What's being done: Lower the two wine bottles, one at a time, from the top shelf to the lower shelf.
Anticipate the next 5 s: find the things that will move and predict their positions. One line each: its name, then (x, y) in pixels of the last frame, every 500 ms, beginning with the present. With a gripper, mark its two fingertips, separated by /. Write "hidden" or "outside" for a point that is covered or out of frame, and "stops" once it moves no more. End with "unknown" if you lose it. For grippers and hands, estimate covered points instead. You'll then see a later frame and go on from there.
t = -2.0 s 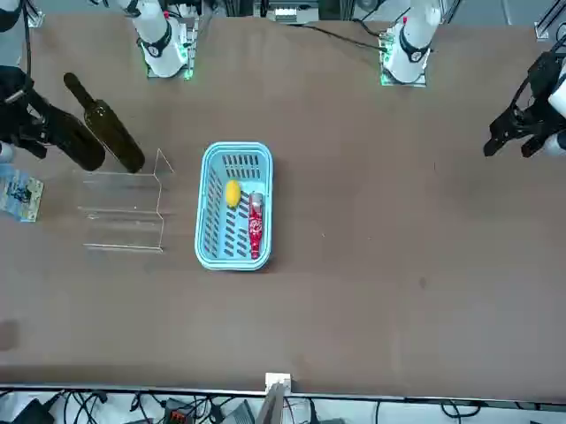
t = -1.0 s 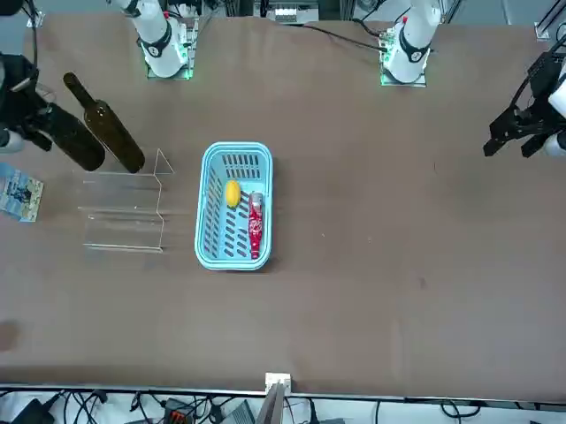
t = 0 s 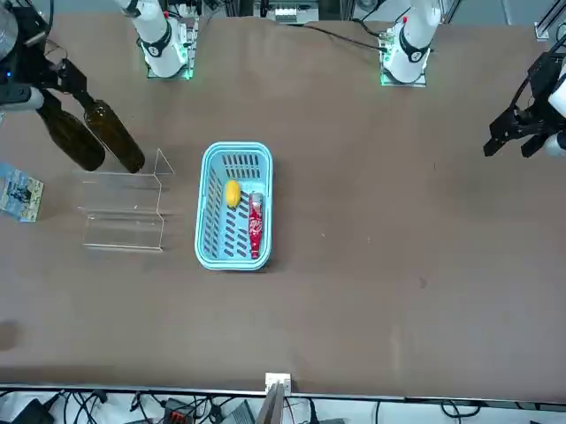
olive wine bottle with square shoulders: (108, 127) (108, 127) (108, 127) (108, 127) (108, 127) (108, 127) (108, 127) (108, 127) (106, 131) (99, 146) (92, 161)
left gripper: (58, 106)/(89, 100) (63, 102)/(93, 97) (67, 99)/(96, 95) (69, 97)/(98, 93) (70, 97)/(97, 93) (70, 97)/(96, 93) (71, 96)/(93, 92) (72, 96)/(91, 91) (70, 99)/(86, 94) (58, 113)/(75, 108) (47, 127)/(63, 121)

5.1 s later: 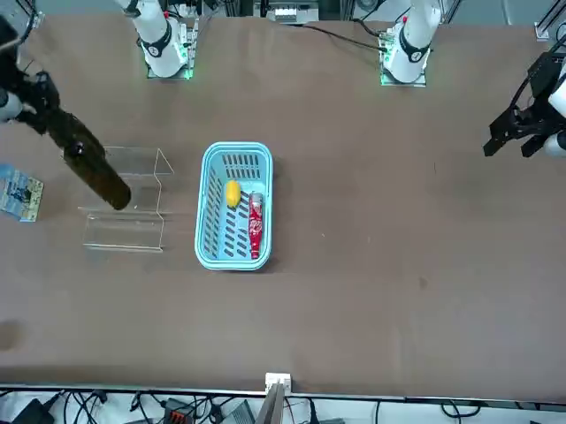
olive wine bottle with square shoulders: (90, 165) (86, 200) (97, 218) (107, 221) (112, 218) (118, 215) stops
left gripper: (44, 131)/(60, 125) (44, 172)/(61, 164) (60, 197)/(76, 187) (73, 203)/(88, 193) (80, 202)/(93, 192) (87, 201)/(99, 191) (85, 201)/(101, 188) (74, 200)/(99, 181) (54, 184)/(82, 165) (25, 144)/(55, 126) (2, 110)/(34, 95)

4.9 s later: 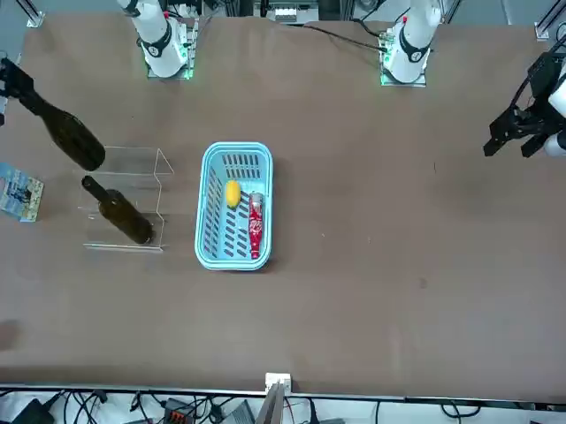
dark wine bottle with sloped shoulders: (65, 130) (65, 130) (65, 130) (65, 130) (65, 130) (65, 130) (65, 130) (65, 130) (50, 154) (47, 192) (57, 216)
left gripper: (3, 113)/(34, 97) (2, 99)/(35, 87) (6, 99)/(38, 88) (11, 98)/(41, 90) (15, 98)/(44, 92) (18, 98)/(42, 93) (19, 99)/(41, 94) (20, 100)/(39, 95) (4, 121)/(22, 116) (3, 161)/(21, 153) (17, 188)/(34, 179)

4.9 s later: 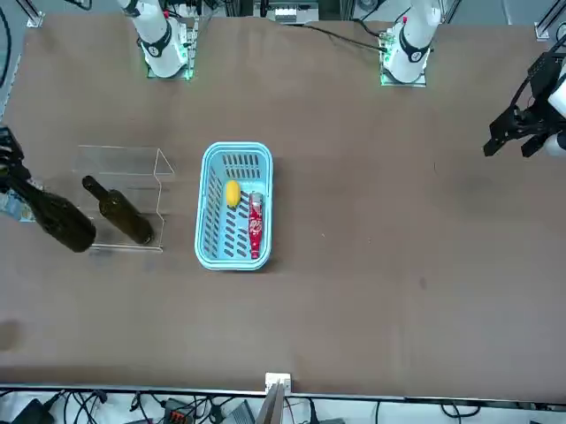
dark wine bottle with sloped shoulders: (53, 214) (68, 223) (73, 216) (74, 214) (79, 216) stops
left gripper: (12, 185)/(30, 176) (29, 199)/(46, 188) (34, 196)/(50, 185) (37, 196)/(51, 185) (41, 199)/(55, 187) (37, 202)/(57, 186) (33, 206)/(59, 185) (25, 205)/(57, 182) (6, 191)/(42, 171) (13, 163)/(50, 149) (27, 138)/(64, 132)

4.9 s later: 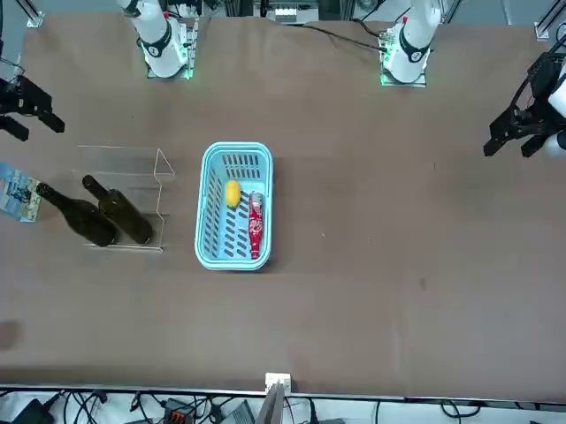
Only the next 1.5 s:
left gripper: (25, 139)/(62, 131) (33, 138)/(70, 135) (35, 150)/(72, 147) (36, 159)/(73, 156)

